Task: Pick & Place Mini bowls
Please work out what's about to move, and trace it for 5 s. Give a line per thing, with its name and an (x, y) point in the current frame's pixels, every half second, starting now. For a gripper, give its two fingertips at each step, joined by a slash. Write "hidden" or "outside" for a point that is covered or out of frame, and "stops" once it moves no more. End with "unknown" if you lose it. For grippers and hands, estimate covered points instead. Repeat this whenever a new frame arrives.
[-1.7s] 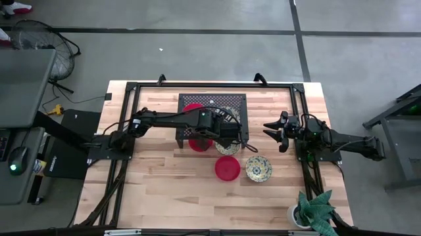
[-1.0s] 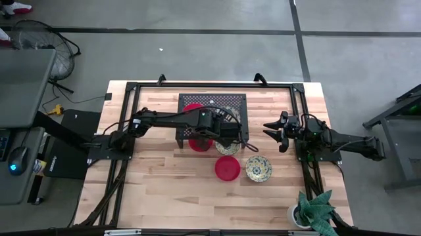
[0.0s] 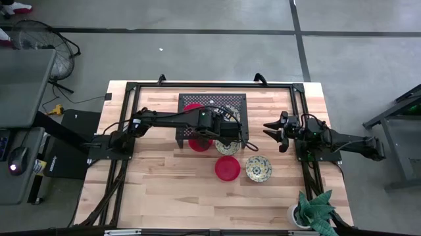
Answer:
robot's left gripper: (219, 123)/(217, 126) (220, 121)/(218, 124) (221, 121)/(219, 124) (221, 122)/(218, 125) (220, 119)/(216, 125) (218, 129)/(213, 136) (213, 135)/(210, 141) (207, 149)/(207, 149) (197, 166)/(197, 166) (196, 173)/(196, 174) (199, 176)/(198, 177)

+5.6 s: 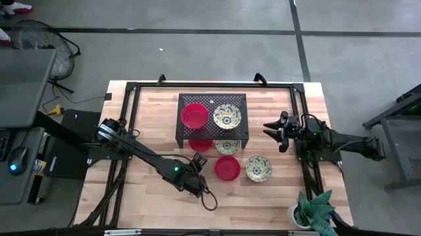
red bowl: (201, 140) (201, 140) (201, 140) (201, 140) (201, 140) (201, 140) (200, 142) (199, 146) (198, 152) (196, 152) (195, 141)
robot's left gripper: (200, 167)/(197, 170) (201, 158)/(198, 165) (201, 153)/(201, 161) (202, 151)/(203, 160) (201, 150)/(201, 159) (201, 146)/(201, 155) (199, 149)/(199, 155) (199, 155)/(199, 156) (199, 165)/(199, 165) (198, 167)/(198, 167) (194, 158)/(194, 158)

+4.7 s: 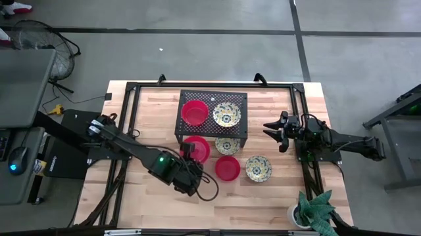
red bowl: (195, 150) (196, 135) (197, 121) (196, 111) (192, 109) (189, 104) (191, 106) (193, 106) (194, 106) stops
robot's left gripper: (196, 163)/(196, 163) (194, 151)/(194, 151) (194, 133)/(194, 133) (192, 122)/(192, 122) (186, 119)/(186, 119) (183, 114)/(183, 114) (185, 116)/(185, 116) (186, 116)/(186, 116) stops

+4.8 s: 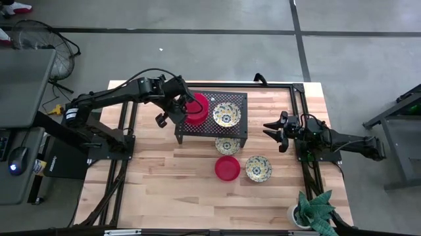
robot's left gripper: (188, 115)/(187, 116) (188, 116)/(187, 116) (190, 113)/(186, 117) (189, 112)/(185, 115) (188, 116)/(184, 120) (182, 127)/(179, 132) (179, 127)/(178, 133) (170, 128)/(170, 134) (168, 131)/(168, 136) stops

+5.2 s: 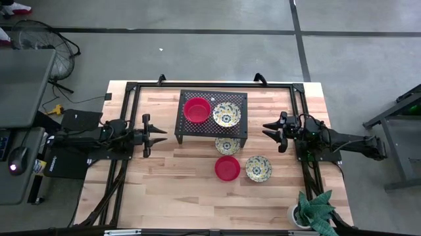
robot's right gripper: (262, 131)/(262, 126) (262, 131)/(262, 126) (262, 131)/(262, 126) (262, 131)/(262, 126) (262, 131)/(262, 126) (265, 128)/(266, 123) (268, 125)/(268, 120) (256, 141)/(256, 134) (243, 164)/(241, 157) (235, 183)/(233, 176) (233, 185)/(231, 179)

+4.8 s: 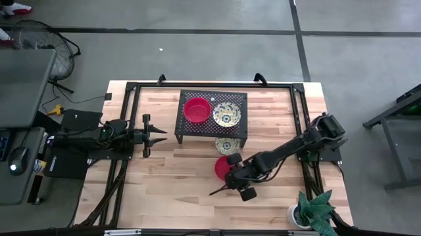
red bowl: (228, 168) (228, 168) (228, 168) (228, 168) (225, 170) (215, 156) (206, 126) (200, 107) stops
robot's right gripper: (233, 185)/(231, 179) (234, 184)/(231, 179) (234, 183)/(231, 177) (234, 181)/(233, 179) (230, 183)/(230, 183) (219, 173)/(219, 173) (209, 141)/(209, 141) (206, 119)/(206, 119) (206, 114)/(206, 114) stops

